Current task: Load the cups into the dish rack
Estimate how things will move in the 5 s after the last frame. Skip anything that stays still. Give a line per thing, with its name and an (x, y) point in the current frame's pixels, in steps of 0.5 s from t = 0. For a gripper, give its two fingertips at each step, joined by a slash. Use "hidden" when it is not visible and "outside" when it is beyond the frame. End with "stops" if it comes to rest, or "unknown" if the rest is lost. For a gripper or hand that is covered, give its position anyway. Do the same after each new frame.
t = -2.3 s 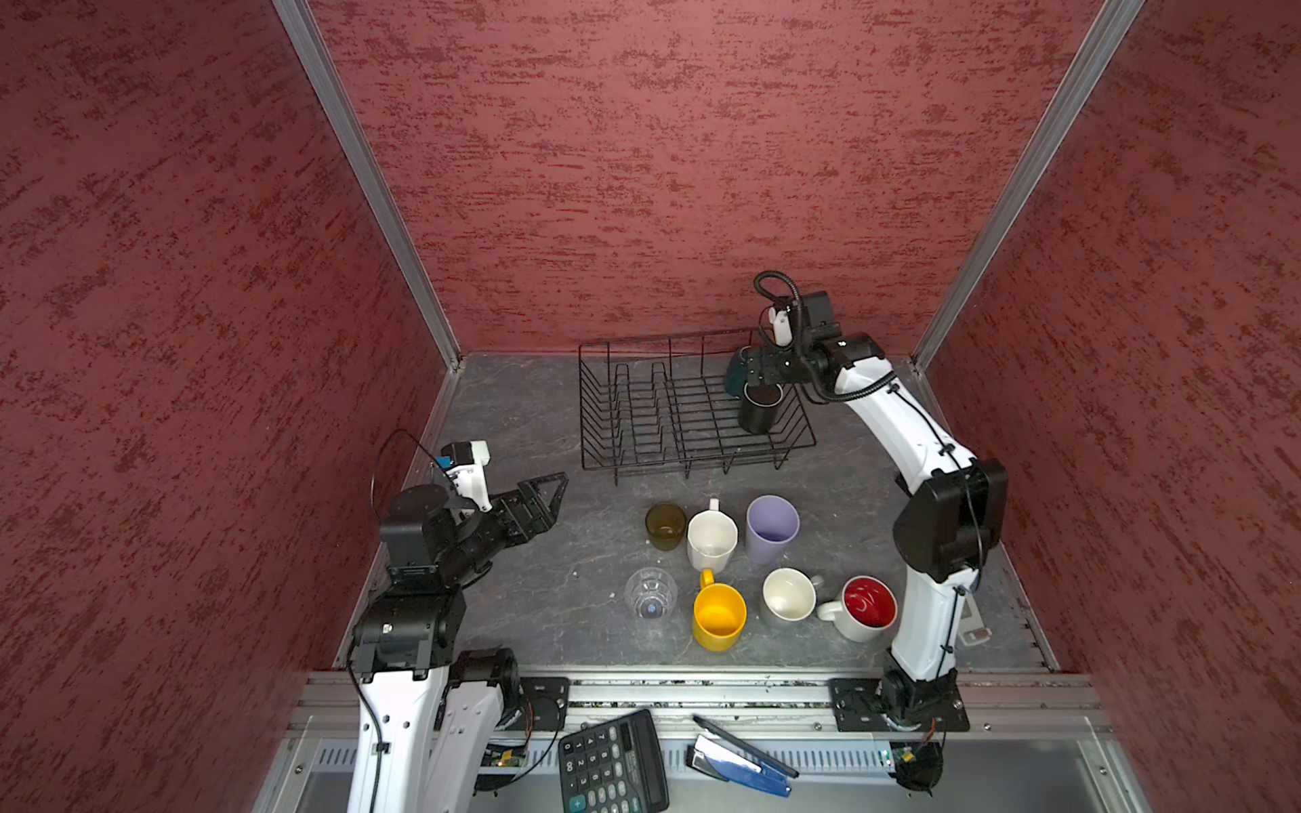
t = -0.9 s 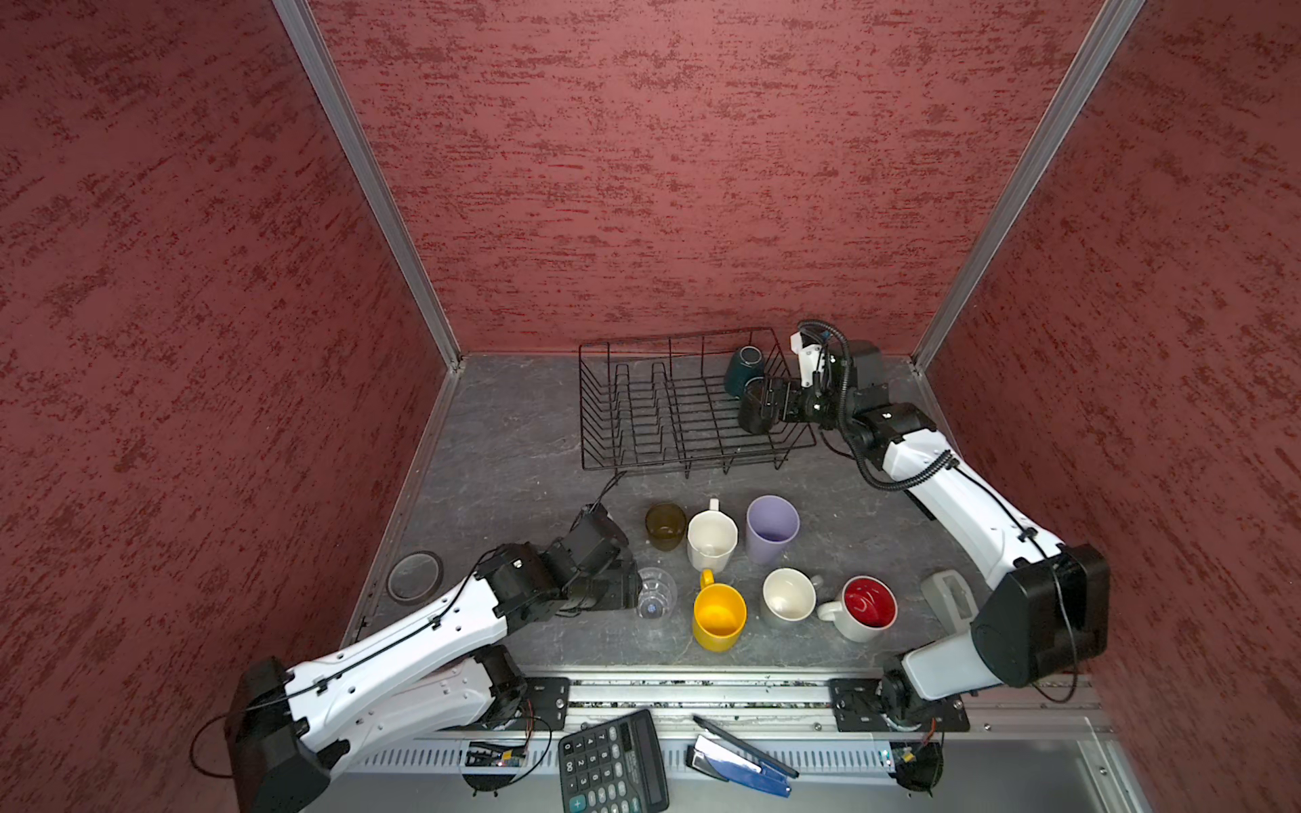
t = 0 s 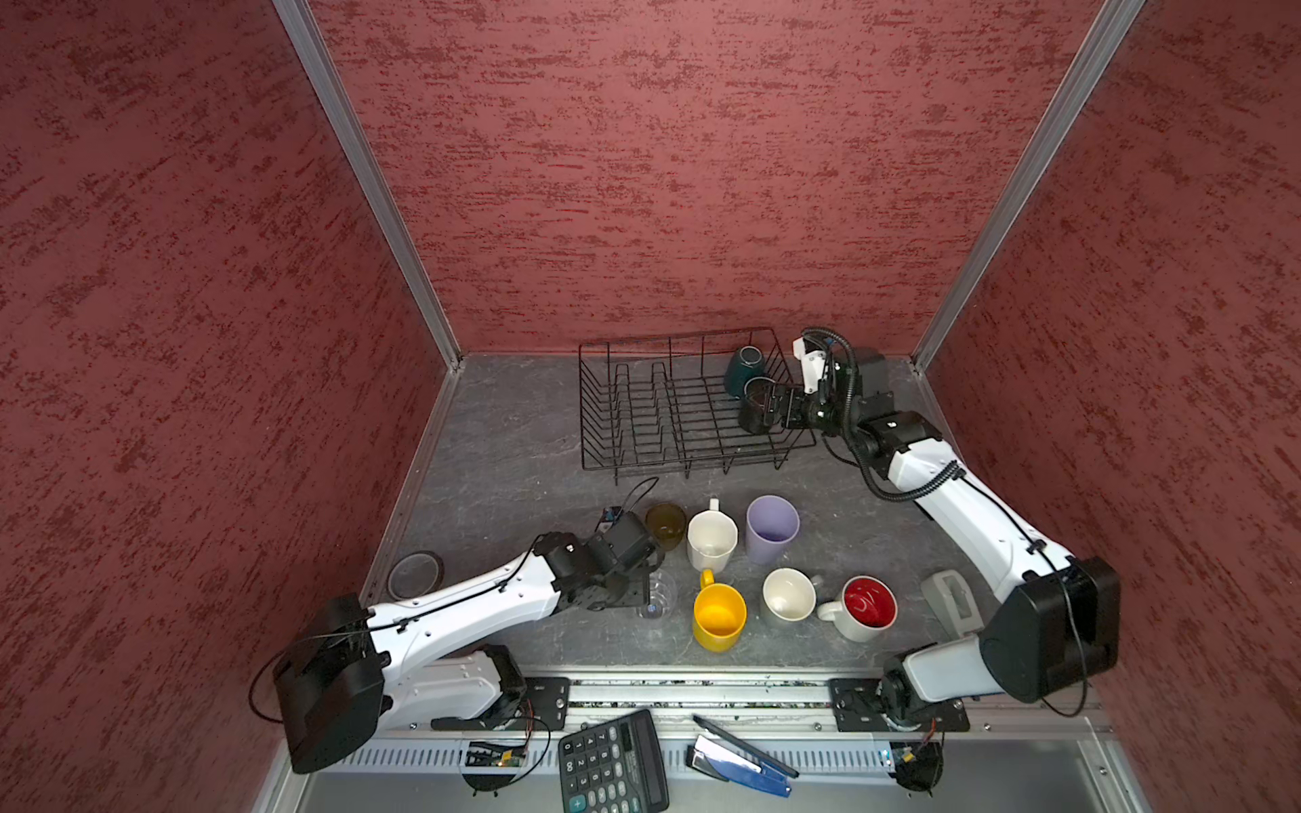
clear plastic cup: (646, 593) (644, 593) (644, 593) (638, 575) (617, 528) (623, 468) stops
robot's left gripper: (612, 589)/(646, 587) (620, 590)/(645, 589) (627, 587)/(639, 586) (622, 587)/(625, 587) (591, 533)/(593, 532) (608, 476)/(609, 475) stops
robot's right gripper: (748, 396)/(787, 397) (748, 396)/(787, 397) (746, 398)/(785, 399) (747, 397)/(786, 397) (735, 398)/(761, 395) (709, 416)/(716, 403) (675, 439)/(677, 423) (662, 447)/(656, 432) (642, 458)/(639, 441) (632, 461)/(630, 448) (629, 462)/(627, 449)

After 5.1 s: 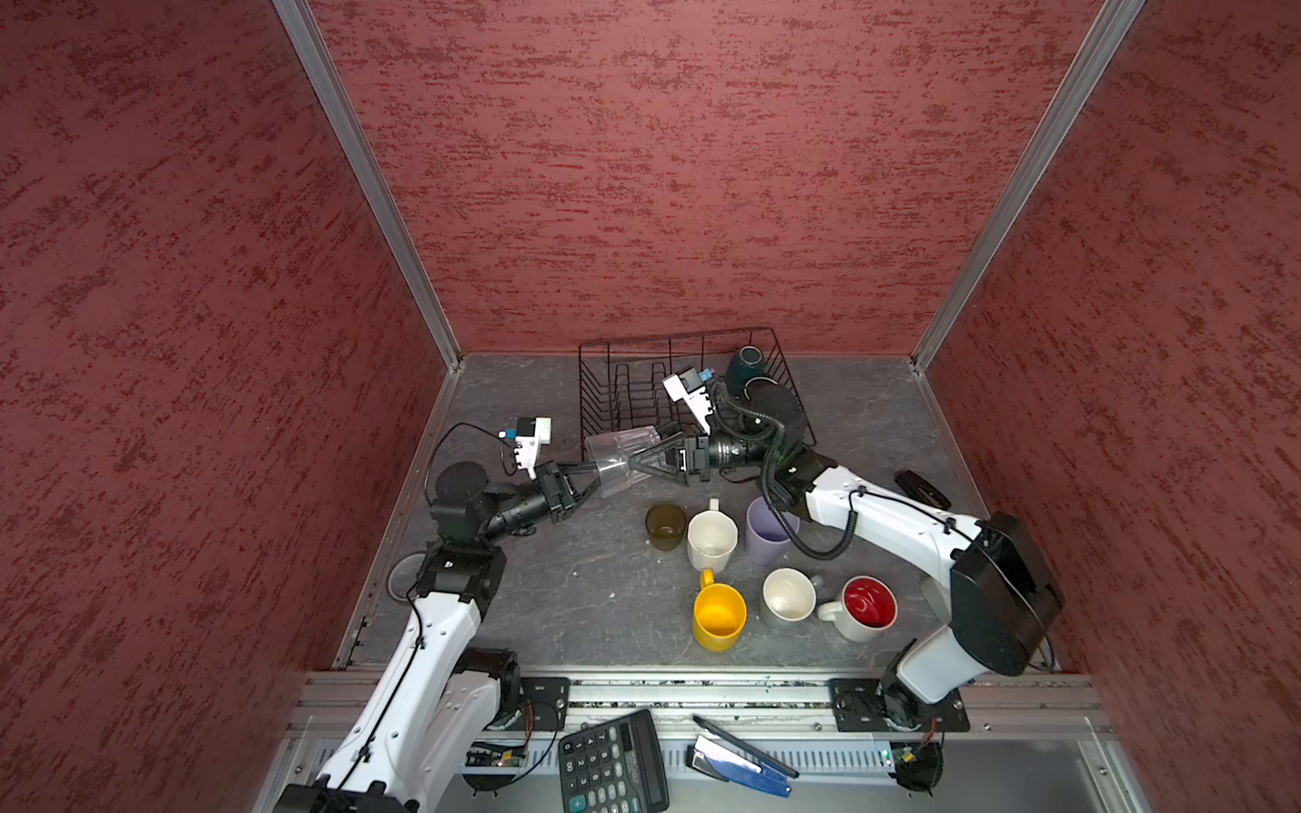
clear plastic cup: (622, 459) (620, 462) (620, 457) (639, 432) (678, 386) (696, 376) (703, 369) stops
robot's left gripper: (612, 469)/(612, 468) (611, 469)/(611, 468) (605, 476)/(610, 464) (586, 477)/(597, 461) (556, 474)/(576, 458) (536, 483)/(566, 467) (529, 494)/(561, 478) (527, 502)/(559, 485) (527, 504)/(559, 486) (524, 504)/(556, 485) (533, 511)/(560, 492)
robot's right gripper: (629, 462)/(627, 449) (630, 463)/(628, 452) (624, 452)/(628, 443) (641, 426)/(655, 418) (675, 380)/(703, 372) (683, 370)/(714, 361) (697, 366)/(727, 357) (701, 371)/(729, 362) (699, 369)/(726, 360) (692, 369)/(731, 356) (680, 328)/(721, 320)

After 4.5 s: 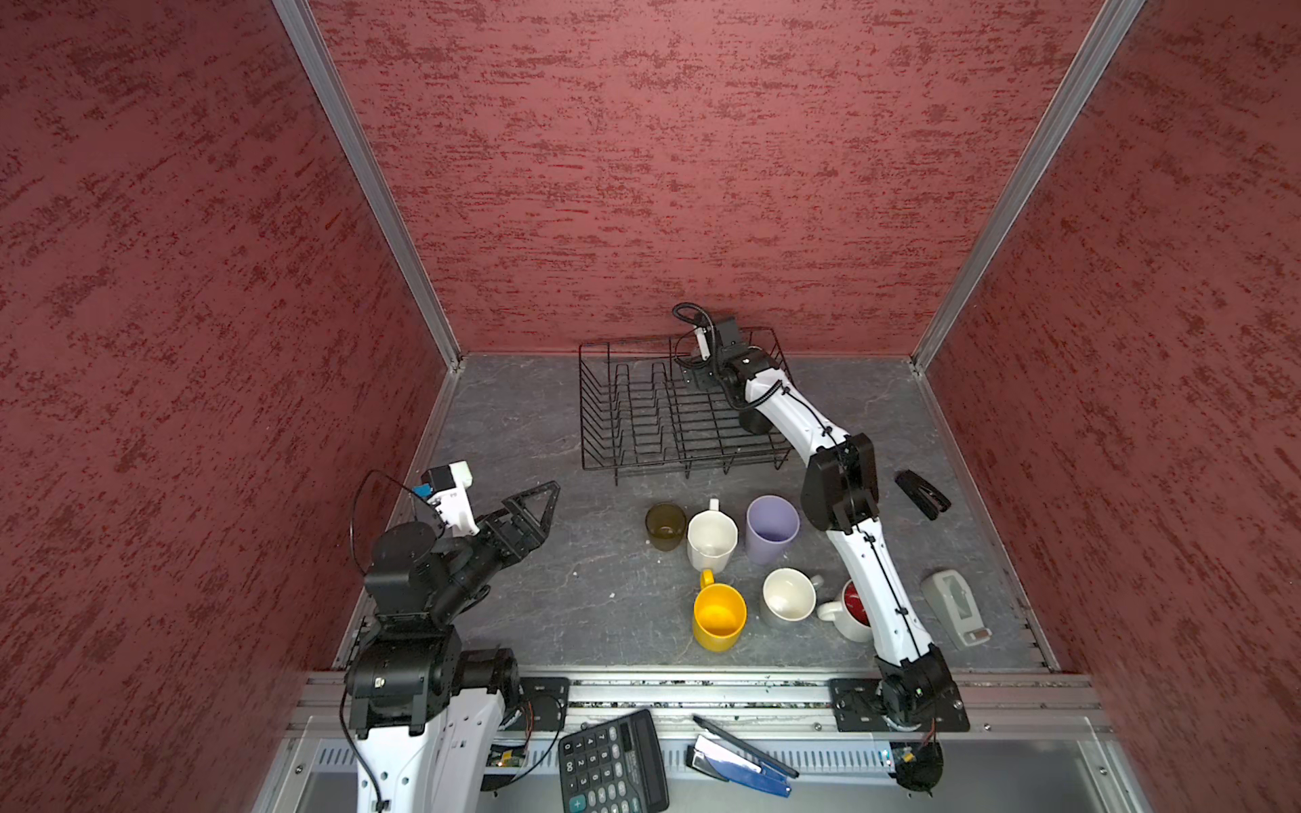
yellow mug: (718, 614) (718, 614) (718, 614) (718, 614) (718, 614) (718, 614) (718, 614) (702, 608) (678, 599) (611, 540) (630, 494)
robot's left gripper: (524, 504)/(556, 485) (533, 511)/(560, 492) (583, 556)/(611, 543) (644, 573)/(687, 575) (673, 587)/(717, 594) (681, 591)/(718, 598) (688, 603)/(706, 607) (693, 609)/(698, 610) (659, 602)/(664, 603) (591, 548)/(595, 547) (618, 503)/(619, 502)
robot's right gripper: (692, 369)/(731, 356) (680, 328)/(721, 320) (705, 343)/(749, 338) (734, 389)/(778, 384) (744, 401)/(790, 396) (746, 408)/(792, 403) (746, 413)/(791, 408) (746, 414)/(791, 407) (740, 410)/(783, 404) (716, 416)/(745, 403) (709, 440)/(716, 417)

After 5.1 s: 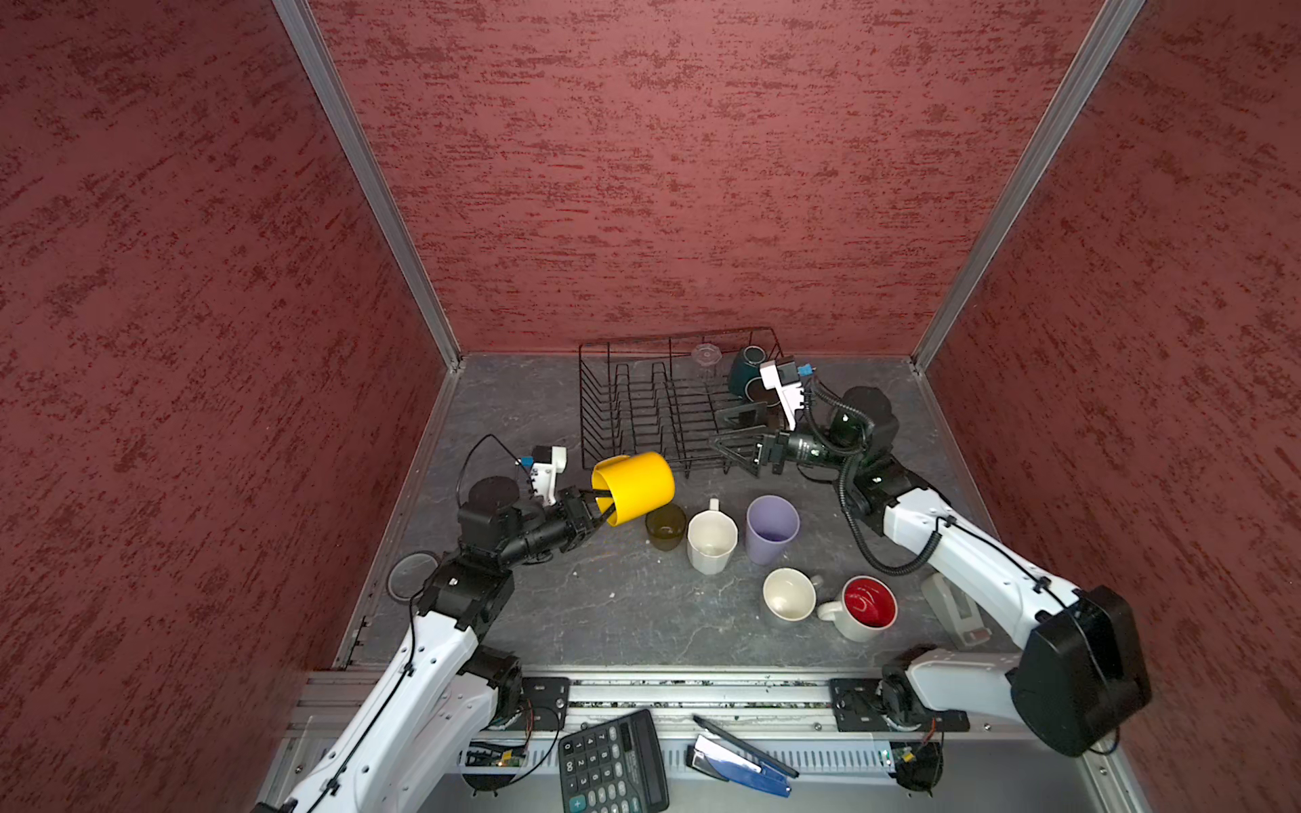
robot's left gripper: (622, 498)/(623, 496) (639, 489)/(639, 487) (642, 487)/(642, 485) (641, 487)/(641, 485) (637, 491)/(638, 489) (628, 481)/(630, 482) (629, 480)/(631, 483) stops
robot's right gripper: (708, 440)/(715, 417) (686, 462)/(686, 432) (670, 485)/(666, 451) (659, 484)/(658, 453) (641, 478)/(645, 450) (655, 479)/(663, 458) (659, 491)/(662, 476) (656, 488)/(656, 477) (650, 496)/(652, 485) stops

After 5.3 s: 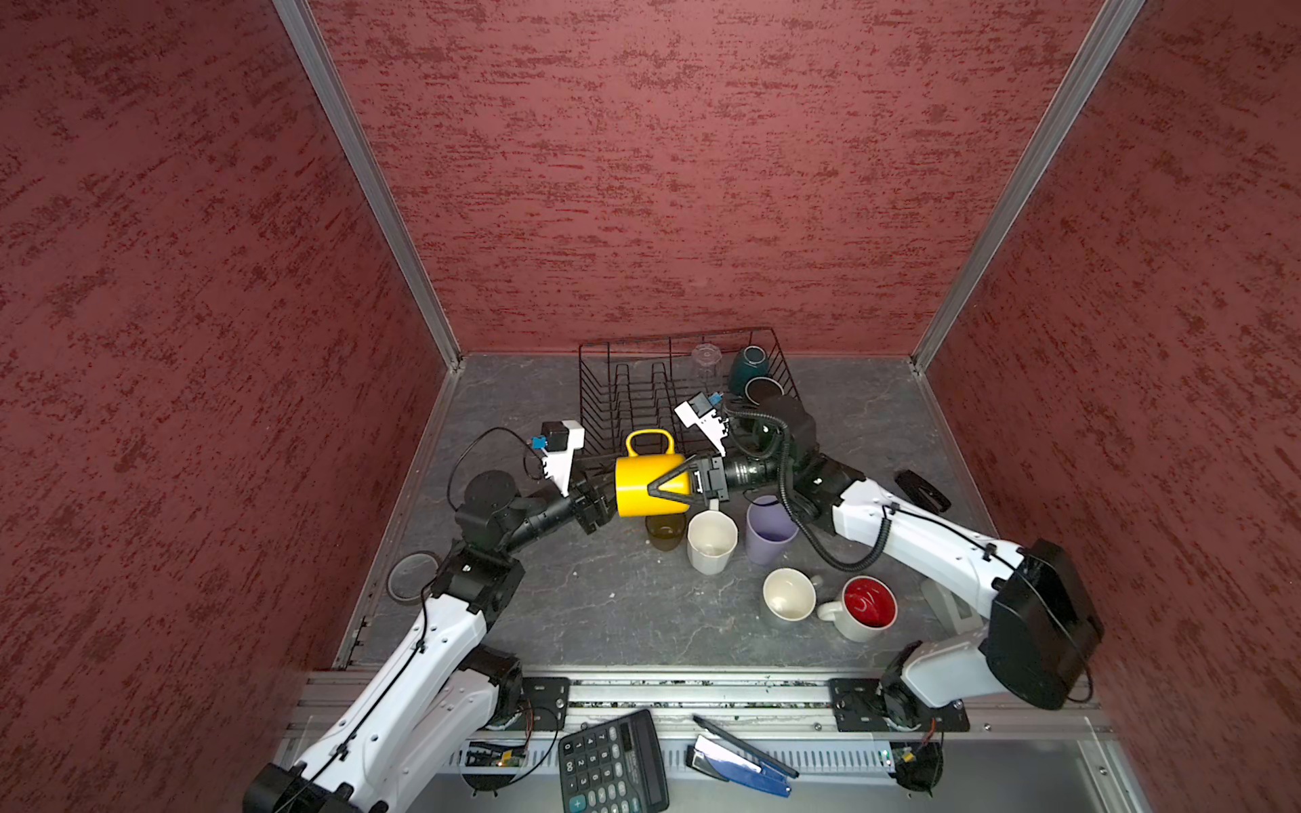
yellow mug: (655, 478) (659, 472) (695, 421) (718, 388) (716, 382) (718, 398) (718, 406) stops
robot's left gripper: (623, 457)/(639, 473) (603, 447)/(635, 471) (564, 441)/(608, 460) (511, 421)/(569, 425) (487, 455)/(551, 458) (481, 469)/(543, 468) (484, 470)/(545, 468) (483, 470)/(544, 468) (484, 471)/(545, 468) (486, 471)/(547, 468) (514, 474)/(566, 469)
robot's right gripper: (648, 490)/(651, 482) (654, 480)/(660, 473) (686, 431)/(709, 425) (703, 397)/(740, 390) (700, 389)/(737, 378) (704, 404)/(740, 391) (706, 414)/(739, 399) (703, 411)/(735, 396) (698, 407)/(735, 391) (692, 376)/(735, 363) (707, 376)/(751, 367)

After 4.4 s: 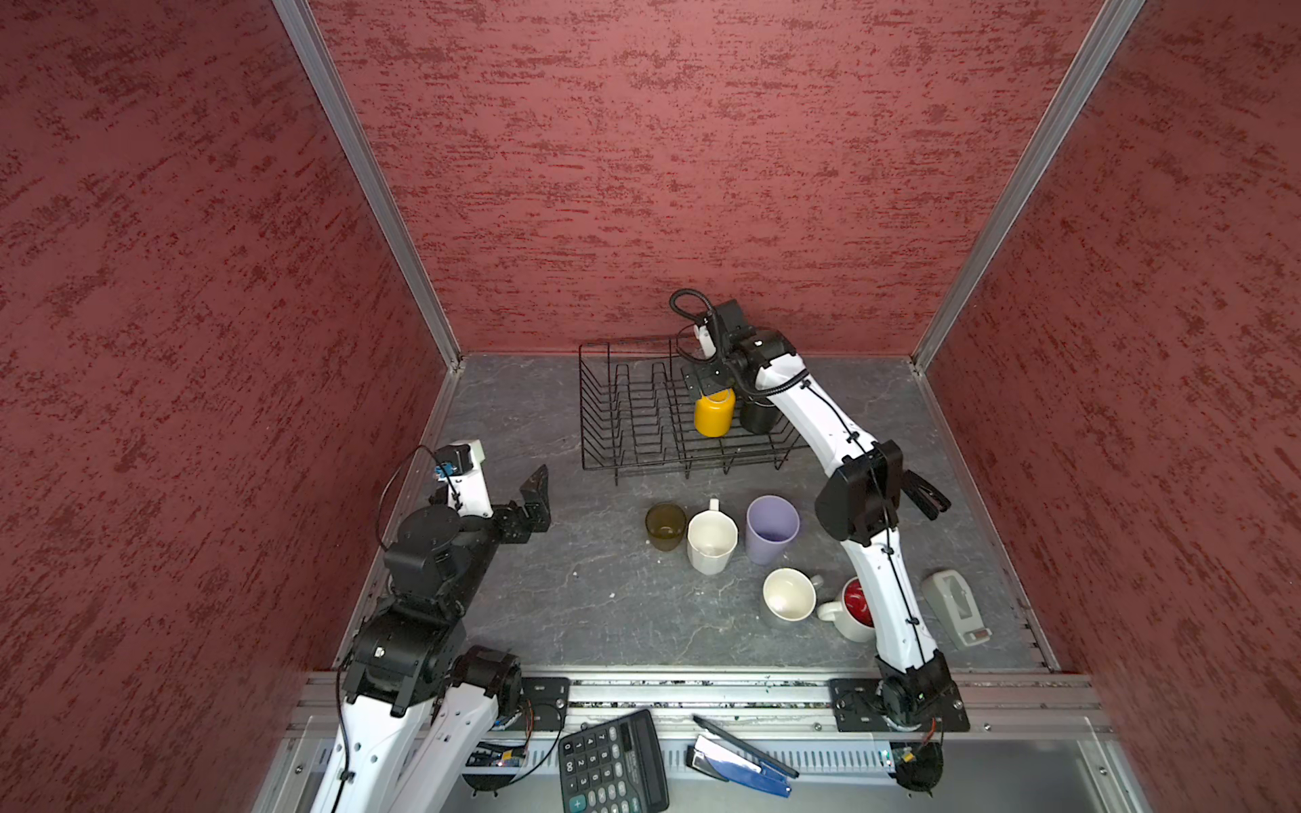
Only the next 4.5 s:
amber glass cup: (665, 524) (665, 524) (665, 524) (665, 524) (665, 524) (665, 524) (665, 524) (654, 523) (633, 475) (648, 459)
robot's left gripper: (484, 471)/(545, 468) (508, 473)/(563, 468) (560, 504)/(603, 497) (595, 525)/(637, 522) (616, 527)/(654, 525) (632, 524)/(665, 522) (646, 527)/(655, 527) (640, 525)/(644, 525) (618, 478)/(620, 477) (647, 463)/(648, 462)
robot's right gripper: (693, 383)/(735, 369) (705, 367)/(750, 358) (717, 410)/(760, 403) (725, 407)/(769, 399) (730, 416)/(773, 407) (731, 421)/(775, 412) (732, 422)/(775, 413) (728, 422)/(770, 413) (704, 436)/(723, 421) (699, 438)/(699, 420)

